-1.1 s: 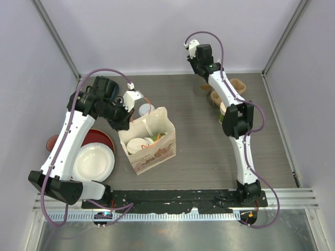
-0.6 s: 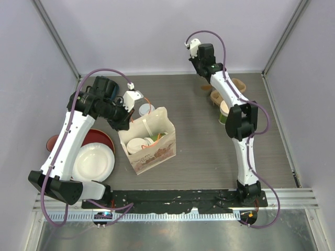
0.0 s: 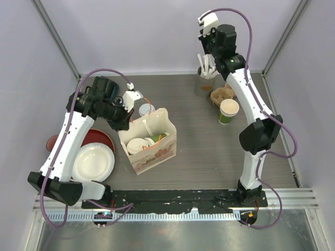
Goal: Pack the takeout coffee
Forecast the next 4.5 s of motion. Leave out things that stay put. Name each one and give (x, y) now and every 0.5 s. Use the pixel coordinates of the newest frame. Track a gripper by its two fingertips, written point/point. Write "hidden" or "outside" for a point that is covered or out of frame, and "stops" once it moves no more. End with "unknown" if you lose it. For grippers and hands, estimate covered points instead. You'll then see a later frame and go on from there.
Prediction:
white wrapped straw: (206, 67) (180, 69) (154, 89) (145, 119) (142, 133) (141, 138) stops
robot's left gripper: (129, 128)/(129, 128) (129, 128)/(129, 128) (129, 128)/(129, 128) (129, 128)/(129, 128) (127, 128)/(127, 128) (128, 128)/(129, 128) (127, 126)/(130, 130) (119, 114)/(130, 125) (84, 96)/(107, 103) (66, 117)/(87, 111)
robot's right gripper: (203, 39)/(203, 39) (183, 35)/(183, 35) (142, 101)/(141, 101) (133, 104)/(133, 104) (136, 128)/(135, 121) (142, 128)/(142, 109) (184, 78)/(199, 71) (200, 79)/(216, 78) (203, 79)/(220, 79) (212, 79)/(230, 80)

